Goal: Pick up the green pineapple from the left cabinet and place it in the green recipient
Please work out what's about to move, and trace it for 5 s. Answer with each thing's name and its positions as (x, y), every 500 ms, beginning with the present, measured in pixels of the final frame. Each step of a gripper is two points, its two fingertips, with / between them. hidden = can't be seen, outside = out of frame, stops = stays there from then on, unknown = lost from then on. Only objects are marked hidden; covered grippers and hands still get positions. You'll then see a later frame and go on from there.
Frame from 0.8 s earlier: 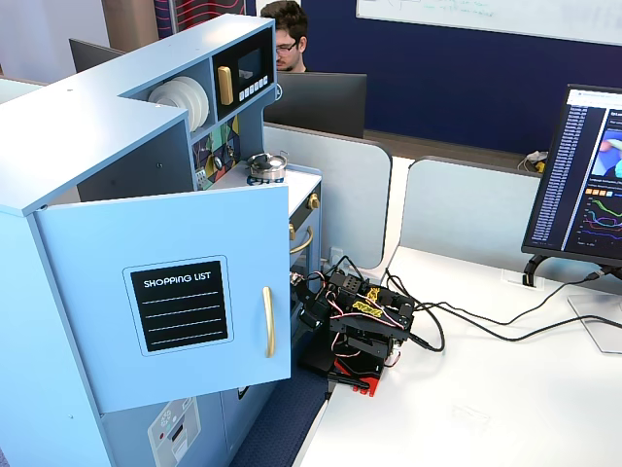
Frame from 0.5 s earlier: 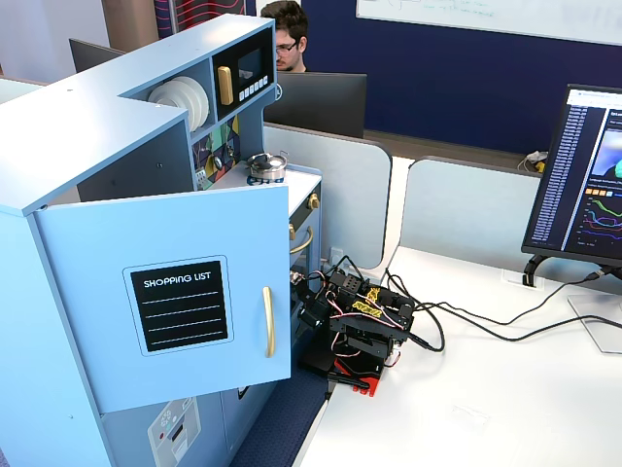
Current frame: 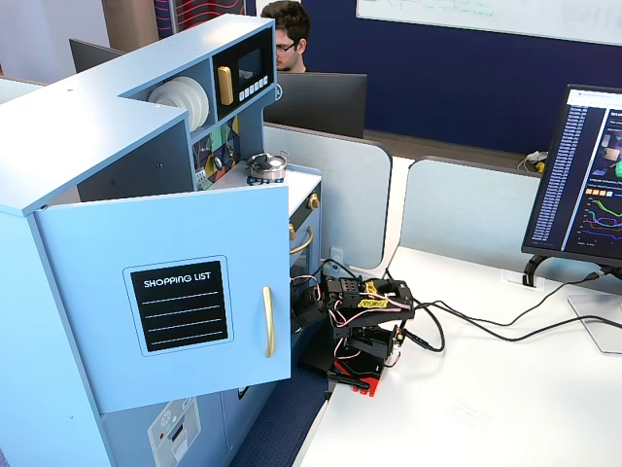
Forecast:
black robot gripper: (260, 329)/(261, 323) (236, 315)/(237, 306) (216, 304)/(216, 284) (194, 298)/(195, 276) (180, 294)/(182, 273) (174, 291)/(175, 276) (182, 285)/(183, 272) (191, 274)/(192, 261) (192, 241)/(197, 230) (193, 209)/(202, 198) (190, 196)/(208, 182)

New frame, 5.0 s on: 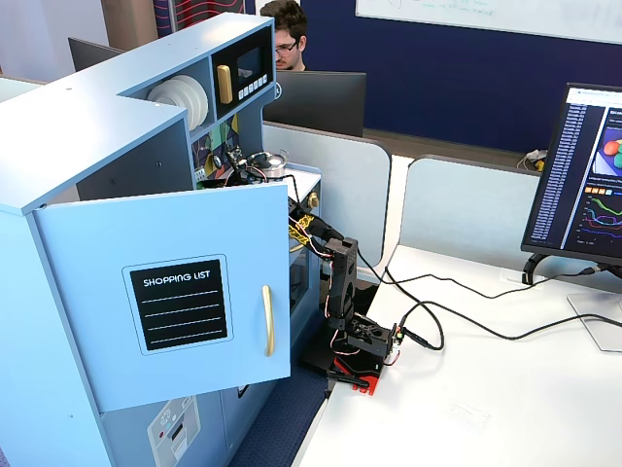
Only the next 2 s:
black robot gripper: (190, 196)/(208, 182) (223, 198)/(238, 187) (256, 274)/(266, 265) (268, 310)/(273, 304) (269, 316)/(273, 310)

